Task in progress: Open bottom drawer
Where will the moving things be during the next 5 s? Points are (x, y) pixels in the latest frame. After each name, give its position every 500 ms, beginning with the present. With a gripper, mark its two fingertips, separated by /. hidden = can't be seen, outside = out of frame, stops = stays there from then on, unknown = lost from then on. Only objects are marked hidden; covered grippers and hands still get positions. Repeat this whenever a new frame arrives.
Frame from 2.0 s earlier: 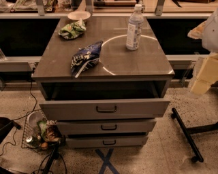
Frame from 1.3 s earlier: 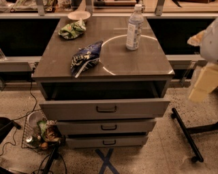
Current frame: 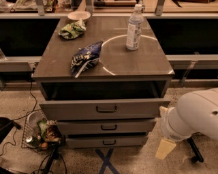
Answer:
robot gripper with yellow fingers: (161, 108)/(158, 158) (158, 119)/(154, 168) (157, 120)/(152, 168) (149, 129)/(144, 172) (140, 139)/(134, 173) (132, 137)/(126, 173) (132, 137)/(126, 173) (133, 140)/(133, 173) (132, 143)/(137, 173) (131, 145)/(138, 173) (129, 144)/(136, 173)

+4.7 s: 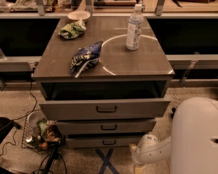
gray drawer with black handle: (107, 141) (107, 141) (107, 141) (107, 141) (107, 141) (107, 141) (107, 141) (107, 141) (107, 142) (107, 145) (107, 146)
robot gripper with yellow fingers: (130, 144)/(138, 173) (128, 144)/(134, 173) (124, 144)/(130, 173) (118, 143)/(125, 173) (113, 144)/(121, 173) (110, 143)/(117, 173) (109, 143)/(115, 171) (108, 143)/(114, 168) (109, 144)/(111, 161) (110, 150)/(111, 159) (110, 151)/(111, 158)

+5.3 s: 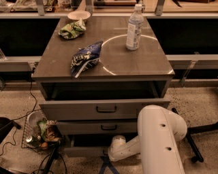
gray drawer with black handle: (107, 146) (107, 147) (107, 148) (107, 148) (107, 149) (107, 149) (107, 150) stops
robot gripper with yellow fingers: (110, 151)/(111, 157) (110, 153)/(112, 159) (111, 155)/(112, 160) (111, 156)/(112, 161) (111, 157)/(112, 162) (110, 157)/(112, 162) (110, 158)/(111, 163) (110, 159)/(111, 164) (110, 161)/(111, 166) (114, 163)/(116, 167) (121, 163)/(123, 167)

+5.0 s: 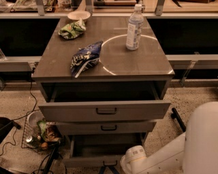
gray drawer with black handle: (107, 151) (107, 151) (107, 151) (107, 151) (107, 151) (107, 151) (107, 151) (107, 152) (107, 155) (107, 157) (107, 159)
robot gripper with yellow fingers: (121, 163)/(123, 167) (127, 158)/(129, 161) (131, 153)/(132, 156) (130, 149)/(131, 153) (126, 146)/(127, 150) (125, 147)/(126, 151) (124, 149)/(125, 152) (123, 153)/(125, 157) (123, 160)/(124, 163) (122, 165)/(124, 168) (122, 167)/(124, 170)

